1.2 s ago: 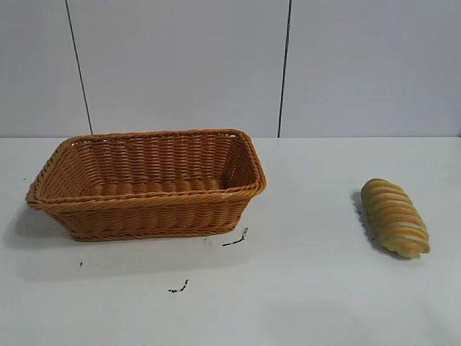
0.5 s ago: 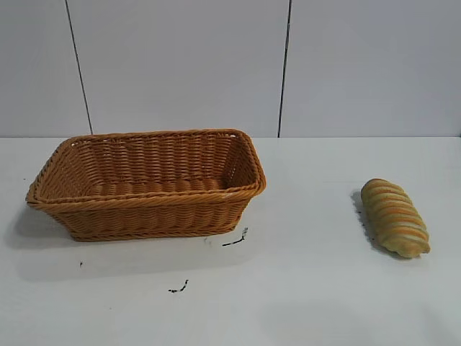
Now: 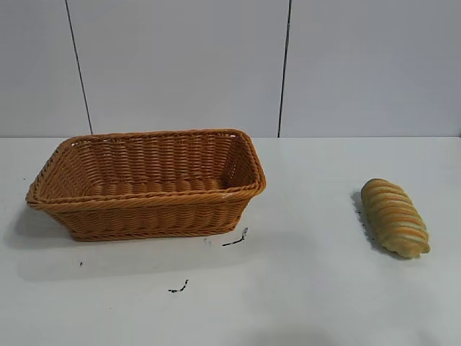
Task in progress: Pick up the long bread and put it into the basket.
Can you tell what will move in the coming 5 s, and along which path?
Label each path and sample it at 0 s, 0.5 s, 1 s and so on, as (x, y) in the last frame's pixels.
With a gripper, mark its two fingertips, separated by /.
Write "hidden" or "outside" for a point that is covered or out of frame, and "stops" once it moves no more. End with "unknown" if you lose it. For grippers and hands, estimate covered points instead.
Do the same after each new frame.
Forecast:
long ridged bread loaf: (395, 218) (395, 218) (395, 218) (395, 219) (396, 219) (397, 219) (401, 155) (353, 65) (254, 70) (191, 112) (146, 149)
black robot gripper: outside outside (409, 133)/(460, 131) (381, 166)/(453, 164) (380, 196)/(439, 190) (379, 225)/(426, 217) (392, 165)/(420, 155) (345, 76)/(371, 66) (251, 82)/(273, 70) (207, 127)/(213, 117) (170, 166)/(168, 157)

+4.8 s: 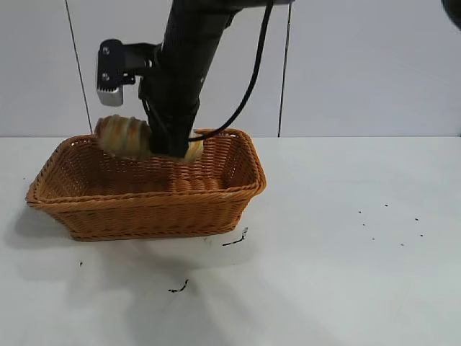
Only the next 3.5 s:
long ridged bread loaf: (148, 141) (141, 168) (137, 198) stops
black robot gripper: (176, 159)/(172, 149) (155, 182)/(160, 172) (138, 161)/(154, 145) (172, 82)/(233, 80) (330, 75)/(390, 77) outside outside outside

